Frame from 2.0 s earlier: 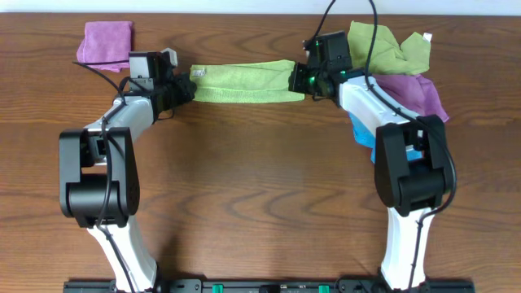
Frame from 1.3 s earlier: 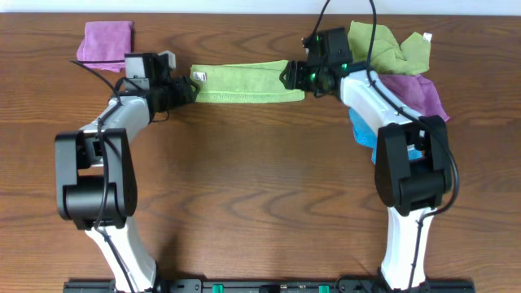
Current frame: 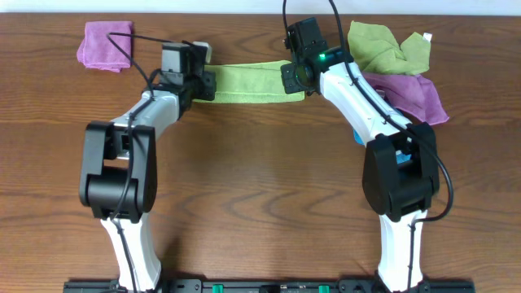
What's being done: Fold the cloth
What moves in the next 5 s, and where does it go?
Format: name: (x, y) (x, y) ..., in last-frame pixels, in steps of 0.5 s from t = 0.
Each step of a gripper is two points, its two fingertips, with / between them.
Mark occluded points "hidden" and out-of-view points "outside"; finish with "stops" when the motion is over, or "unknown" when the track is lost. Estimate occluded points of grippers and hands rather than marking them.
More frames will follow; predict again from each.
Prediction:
light green cloth: (247, 82) (247, 84) (245, 86) (245, 86) (244, 92) (244, 99) (243, 106) stops
robot's left gripper: (213, 79)/(214, 79) (212, 88)/(212, 88) (209, 101)/(210, 101) (209, 101)/(210, 101) (209, 101)/(210, 101) (209, 103)/(210, 103) (208, 109)/(209, 109) stops
robot's right gripper: (296, 79)/(296, 79) (294, 88)/(294, 88) (287, 82)/(287, 82) (278, 87)/(294, 84) (281, 67)/(281, 67) (287, 100)/(287, 100) (287, 123)/(287, 123) (331, 90)/(349, 92) (299, 121)/(303, 122) (294, 115)/(307, 116) (288, 113)/(300, 116)

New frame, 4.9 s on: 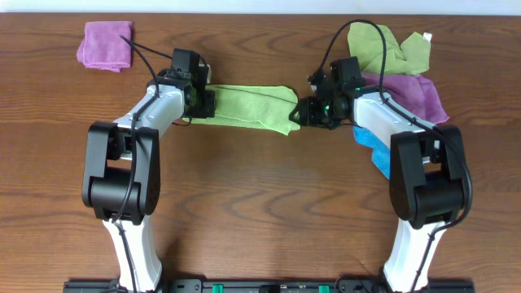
light green cloth: (243, 107) (243, 107) (243, 106) (243, 104) (243, 105) (243, 105) (243, 105) (243, 105) (251, 95) (259, 103) (252, 103)
robot's left gripper: (208, 109)/(209, 109) (208, 109)/(209, 109) (208, 109)/(209, 109) (208, 109)/(209, 109) (208, 109)/(209, 109) (208, 109)/(209, 109) (208, 109)/(209, 109) (208, 109)/(209, 109) (229, 107)/(229, 107) (251, 111)/(251, 111) (230, 87)/(231, 87)
robot's right gripper: (290, 117)/(303, 119) (287, 112)/(299, 115) (283, 101)/(295, 103) (281, 94)/(292, 96) (285, 103)/(297, 106) (298, 101)/(314, 105) (288, 100)/(302, 105) (286, 104)/(286, 104) (275, 78)/(275, 78) (260, 90)/(260, 90) (260, 91)/(260, 91)

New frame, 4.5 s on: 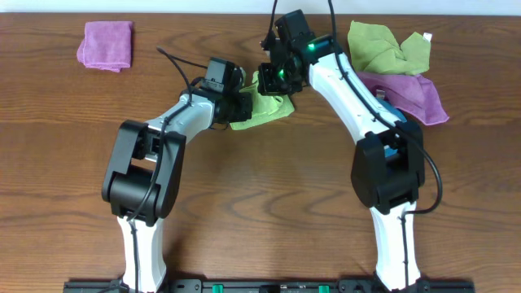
light green cloth: (259, 103) (252, 103) (245, 104) (241, 104) (240, 104) (240, 104) (239, 104) (239, 104) (239, 104) (234, 105) (232, 105)
robot's left gripper: (251, 111)/(251, 111) (230, 87)/(231, 87) (167, 77)/(168, 77) (144, 88)/(144, 87) (143, 88)/(144, 87) (144, 94)/(158, 90) (175, 123)/(196, 115) (187, 110)/(205, 99) (203, 110)/(222, 99) (206, 108)/(226, 97) (215, 106)/(222, 101)
robot's right gripper: (260, 90)/(260, 90) (260, 91)/(260, 91) (242, 86)/(242, 86) (230, 99)/(230, 99) (208, 97)/(228, 92) (230, 80)/(252, 77) (270, 84)/(270, 84) (274, 91)/(274, 91) (282, 99)/(282, 99) (262, 105)/(262, 105) (259, 107)/(259, 107)

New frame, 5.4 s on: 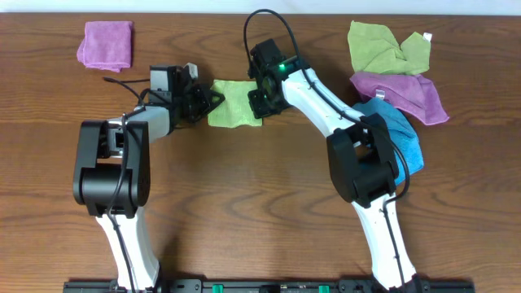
light green cloth: (235, 103) (187, 26) (91, 15) (90, 14) (100, 29) (101, 38) (103, 43) (104, 46) stops
robot's left gripper: (224, 98)/(224, 97) (167, 15)/(167, 15) (77, 9)/(77, 8) (83, 18)/(83, 17) (93, 31)/(92, 29) (90, 50)/(74, 21) (99, 58)/(81, 28) (98, 66)/(81, 36) (97, 80)/(83, 50) (90, 91)/(79, 62) (86, 87)/(77, 58)
robot's right gripper: (262, 112)/(262, 112) (288, 99)/(288, 99) (293, 98)/(293, 98) (291, 111)/(291, 111) (286, 113)/(286, 113) (284, 112)/(284, 112) (276, 115)/(276, 115) (270, 118)/(270, 118) (267, 118)/(267, 118) stops

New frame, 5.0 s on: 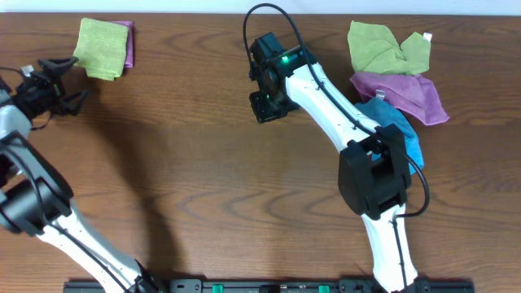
robot's left gripper: (86, 87)/(77, 58) (72, 91)/(94, 67) (116, 109)/(167, 113) (145, 180)/(185, 180) (144, 169)/(185, 169) (143, 185)/(184, 183) (131, 175)/(173, 177) (140, 182)/(179, 185) stops
robot's right gripper: (266, 118)/(266, 118) (267, 97)/(298, 88) (337, 96)/(393, 79) (334, 176)/(379, 166) (333, 165)/(379, 155) (333, 166)/(379, 155) (333, 166)/(379, 156) (333, 166)/(379, 156) (333, 166)/(378, 156) (333, 166)/(379, 156) (367, 171)/(415, 168)

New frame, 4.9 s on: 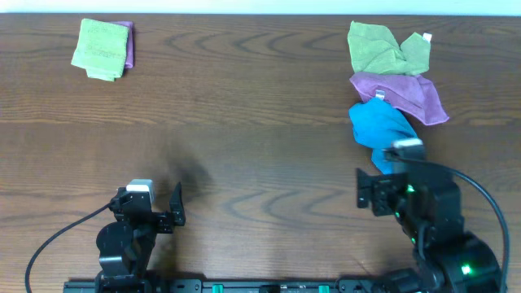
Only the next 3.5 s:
robot's right gripper: (359, 170)/(406, 164) (366, 188)/(411, 185) (361, 197)/(404, 194) (356, 202)/(398, 199) stops

